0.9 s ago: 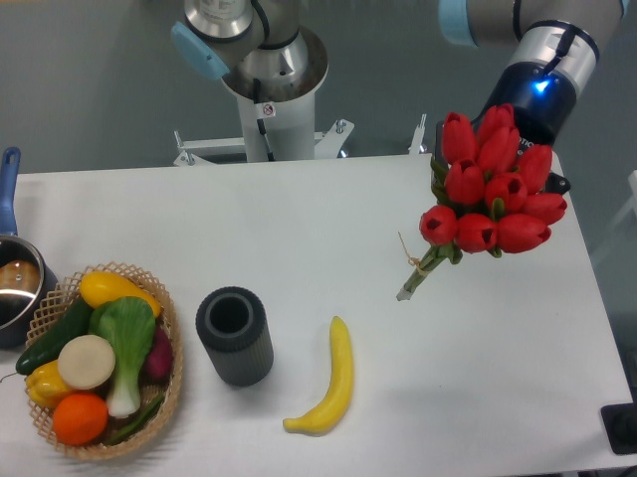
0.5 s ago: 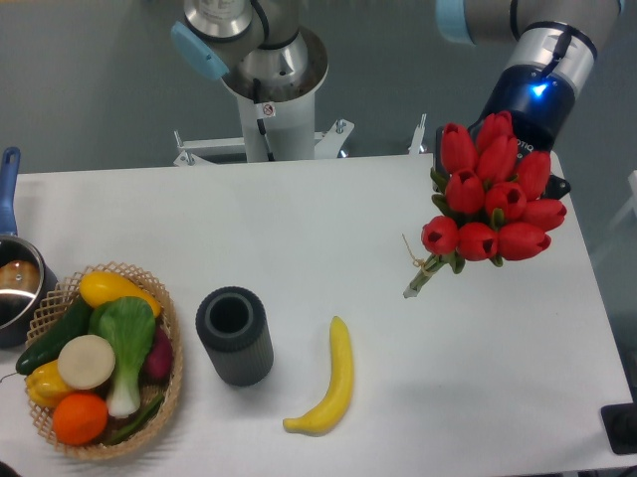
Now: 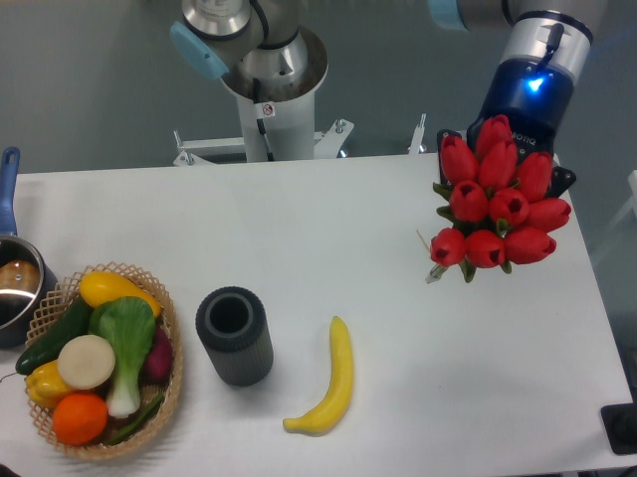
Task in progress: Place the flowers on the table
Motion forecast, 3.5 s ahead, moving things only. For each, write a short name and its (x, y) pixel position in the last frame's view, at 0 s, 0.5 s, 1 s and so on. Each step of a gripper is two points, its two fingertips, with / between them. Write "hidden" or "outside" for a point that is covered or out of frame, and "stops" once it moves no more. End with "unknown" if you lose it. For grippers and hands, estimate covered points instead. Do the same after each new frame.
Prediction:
red tulip bouquet: (499, 200) (490, 219) (484, 233) (483, 253) (484, 284) (496, 307) (502, 322) (504, 326)
gripper: (490, 250)/(454, 237) (494, 251)/(456, 244) (504, 229)/(472, 229) (493, 233)/(466, 233) (492, 267)/(467, 266) (500, 294)/(475, 293) (513, 308)/(484, 308) (530, 303)/(476, 304)

